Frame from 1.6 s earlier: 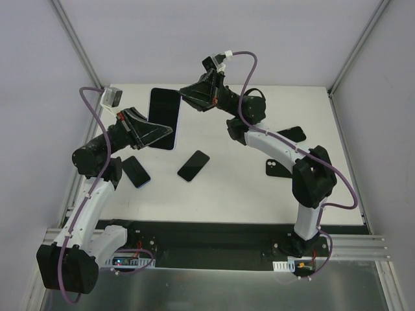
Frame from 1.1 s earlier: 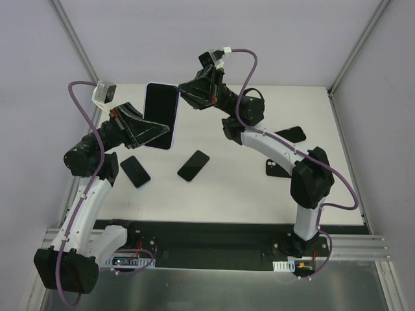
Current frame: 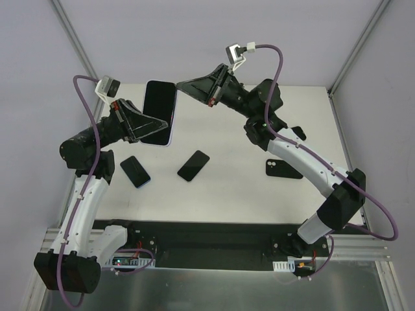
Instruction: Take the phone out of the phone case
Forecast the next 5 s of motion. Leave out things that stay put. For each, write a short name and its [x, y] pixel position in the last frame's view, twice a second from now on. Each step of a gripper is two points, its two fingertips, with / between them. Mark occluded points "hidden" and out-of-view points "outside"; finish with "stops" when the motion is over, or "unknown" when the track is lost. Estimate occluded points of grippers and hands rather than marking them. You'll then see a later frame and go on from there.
black smartphone: [159, 113] [160, 119] [162, 129] [165, 146] [170, 155] [200, 161] [228, 162] [231, 156] [226, 149] [224, 147] [224, 154]
lavender phone case: [159, 113] [160, 119] [162, 129] [165, 147] [170, 156] [200, 161] [228, 162] [232, 156] [227, 149] [224, 147] [225, 154]
robot's left gripper: [167, 124]/[166, 124] [168, 122]/[167, 121] [172, 142]/[171, 142] [175, 158]/[174, 158] [180, 157]/[179, 157] [184, 142]/[185, 142] [183, 137]/[186, 135] [183, 142]/[186, 139] [183, 144]/[187, 140] [185, 147]/[190, 142] [201, 157]/[209, 148]
robot's right gripper: [174, 89]/[174, 89] [170, 90]/[173, 89] [173, 119]/[175, 118] [172, 145]/[173, 145] [174, 148]/[175, 148] [204, 157]/[205, 157] [242, 156]/[243, 156] [235, 154]/[237, 154] [230, 147]/[231, 147] [226, 141]/[228, 141] [229, 158]/[231, 157]

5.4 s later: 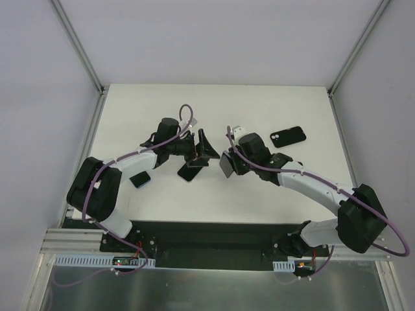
black smartphone: [227, 164] [225, 169] [227, 176] [225, 182] [224, 186] [225, 186] [225, 186] [227, 185] stops
lavender phone case: [228, 164] [226, 169] [228, 177] [226, 183] [225, 187] [225, 187] [226, 186] [227, 186] stops
robot's left gripper: [210, 163]/[220, 156] [209, 171]/[222, 174] [214, 164]/[226, 169] [217, 168]/[230, 173] [210, 169]/[223, 174] [211, 172]/[224, 178] [213, 171]/[226, 177] [218, 172]/[227, 175] [221, 174]/[228, 177] [223, 178]/[227, 180] [226, 180]/[228, 180]
robot's right gripper: [231, 166]/[233, 166] [229, 169]/[230, 169] [232, 171]/[234, 171] [228, 177]/[230, 177] [227, 180]/[229, 181] [228, 180]/[229, 181] [229, 180]/[231, 181] [231, 179]/[233, 179] [233, 179]/[234, 179] stops

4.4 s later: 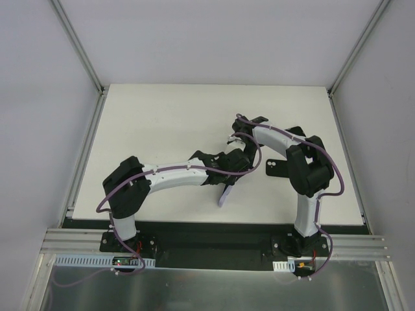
black smartphone: [228, 186] [229, 186] [229, 186] [230, 186] [231, 186] [231, 186] [215, 181] [194, 177] [184, 181] [196, 157] [204, 147]
lavender phone case: [229, 187] [230, 188] [230, 188] [231, 189] [231, 190] [232, 191] [237, 198] [242, 200] [244, 185] [241, 159] [244, 158]
black smartphone: [193, 165] [193, 165] [193, 165] [193, 165] [193, 165] [193, 165] [190, 164] [183, 162] [175, 160] stops
robot's left gripper: [222, 178]/[227, 180] [225, 179]/[228, 180] [226, 179]/[226, 179] [227, 178]/[227, 178] [226, 177]/[226, 177] [226, 178]/[226, 178] [225, 179]/[225, 179] [191, 166]/[191, 166] [185, 166]/[185, 166] [197, 144]/[197, 144] [204, 132]/[214, 134]
robot's right gripper: [233, 179]/[235, 180] [235, 180]/[236, 180] [235, 179]/[236, 180] [238, 178]/[239, 179] [237, 177]/[239, 178] [238, 178]/[240, 179] [239, 179]/[241, 180] [250, 190]/[252, 190] [246, 169]/[248, 170] [246, 144]/[248, 145] [253, 138]/[267, 146]

